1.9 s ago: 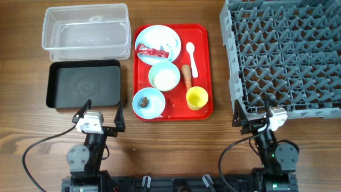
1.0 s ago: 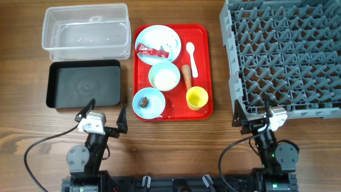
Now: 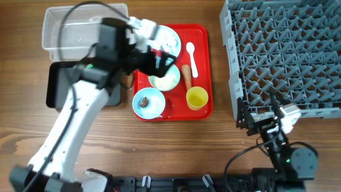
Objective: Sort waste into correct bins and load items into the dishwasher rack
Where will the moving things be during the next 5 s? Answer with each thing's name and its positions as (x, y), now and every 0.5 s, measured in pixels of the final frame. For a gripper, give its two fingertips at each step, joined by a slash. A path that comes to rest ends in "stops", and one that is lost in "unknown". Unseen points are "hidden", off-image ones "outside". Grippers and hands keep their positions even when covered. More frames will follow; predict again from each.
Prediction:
yellow cup: (197, 98) (197, 98) (197, 98) (191, 86) (184, 71) (176, 57) (176, 57) (178, 56) (192, 57) (234, 77) (267, 94)
robot's left gripper: (153, 49)/(176, 59) (176, 74)/(197, 87) (180, 87)/(194, 93) (182, 91)/(190, 95) (183, 89)/(183, 89) (169, 55)/(169, 55) (170, 57)/(170, 57) (170, 57)/(170, 57) (168, 55)/(171, 55) (144, 50)/(158, 50) (134, 52)/(148, 52)
robot's right gripper: (240, 97)/(269, 88) (236, 60)/(264, 55) (229, 64)/(252, 61) (229, 64)/(252, 61) (223, 62)/(246, 58) (193, 64)/(201, 46) (179, 71)/(182, 49) (180, 68)/(181, 51) (202, 56)/(208, 47) (260, 64)/(278, 69) (261, 90)/(279, 95)

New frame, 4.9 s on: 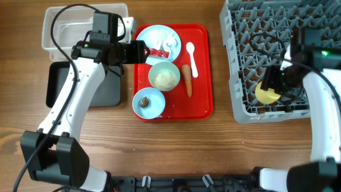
yellow cup: (267, 93) (265, 98) (264, 99) (264, 99) hidden hidden (264, 99) stops
white plastic spoon: (192, 59) (192, 59) (192, 59) (192, 59) (192, 59) (192, 59) (200, 58) (249, 65) (300, 83) (302, 86) (304, 90)
robot's left gripper: (135, 52)/(149, 52) (133, 52)/(148, 52) (133, 52)/(148, 52) (121, 54)/(143, 52) stops
robot's right gripper: (263, 87)/(282, 93) (256, 91)/(278, 97) (250, 52)/(274, 57) (186, 36)/(200, 36) (185, 51)/(196, 50) (189, 49)/(193, 48) (193, 52)/(194, 52) (252, 43)/(253, 43) (323, 89)/(324, 89) (317, 80)/(327, 95) (285, 34)/(306, 48)

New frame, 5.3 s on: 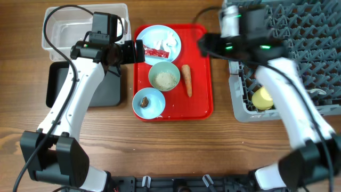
red wrapper: (153, 52) (153, 52) (153, 52) (153, 52) hidden hidden hidden hidden (148, 56) (148, 56) hidden
twisted white napkin: (161, 46) (161, 46) hidden hidden hidden hidden hidden hidden (87, 41) stops
robot's left gripper: (118, 54)/(144, 52) (123, 54)/(148, 51) (167, 63)/(192, 70) (154, 39)/(177, 41) (155, 49)/(167, 48) (161, 38)/(161, 38) (99, 15)/(99, 15) (93, 21)/(116, 14) (144, 45)/(164, 47) (147, 53)/(158, 52) (144, 27)/(145, 27)
robot's right gripper: (195, 46)/(217, 46) (201, 51)/(224, 53) (256, 41)/(282, 51) (256, 42)/(281, 53) (256, 44)/(281, 55) stops

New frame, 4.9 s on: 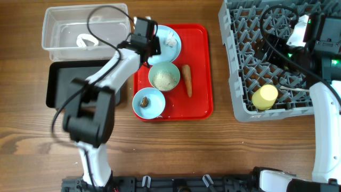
light blue plate: (158, 45) (158, 45) (158, 45) (158, 45) (158, 45) (153, 46) (150, 43) (153, 43) (158, 44) (161, 44) (161, 44)
robot's left gripper: (151, 43)/(151, 43) (94, 27)/(117, 19) (158, 20)/(181, 26) (160, 31)/(176, 35) (163, 14)/(183, 17) (166, 38)/(178, 40) (172, 39)/(174, 40) (186, 44)/(187, 44) (176, 22)/(176, 22) (92, 20)/(115, 13) (130, 49)/(157, 49)
robot's right gripper: (255, 46)/(280, 57) (255, 46)/(280, 57) (255, 48)/(281, 58) (255, 49)/(281, 59) (255, 50)/(280, 61) stops

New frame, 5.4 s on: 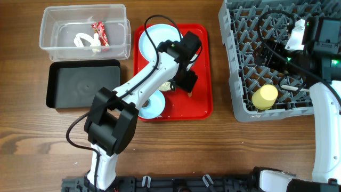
pale green bowl: (164, 77) (165, 75) (165, 72) (154, 67) (113, 71) (89, 70) (87, 64) (84, 61) (90, 52) (108, 40) (129, 41)
white rice: (165, 80) (165, 78) (166, 76) (154, 72) (109, 81) (84, 87) stops
robot's left gripper: (172, 79)/(189, 88) (177, 84)/(181, 86) (179, 78)/(179, 78) (160, 62)/(161, 62) (92, 61)/(93, 61) (83, 66)/(83, 66) (81, 59)/(81, 59) (69, 58)/(69, 58) (81, 48)/(81, 48) (149, 23)/(149, 23) (171, 45)/(171, 45)

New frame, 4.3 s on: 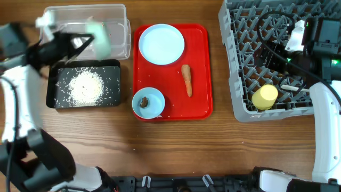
pale green bowl: (99, 40) (120, 41) (141, 41) (163, 42) stops
light blue bowl: (149, 103) (149, 103) (149, 103) (149, 103) (149, 101) (150, 98) (128, 84) (99, 67) (106, 62) (135, 76) (152, 88)
brown food scrap: (144, 102) (144, 102) (144, 102) (144, 102) hidden hidden hidden hidden (96, 86) stops
robot's left gripper: (96, 35)/(96, 35) (178, 39)/(178, 39) (164, 45)/(171, 50) (155, 67)/(167, 70) (162, 102)/(165, 102) (165, 101)/(165, 101) (117, 71)/(117, 71) (90, 61)/(90, 61) (84, 60)/(84, 60) (156, 75)/(156, 75) (165, 91)/(168, 92)

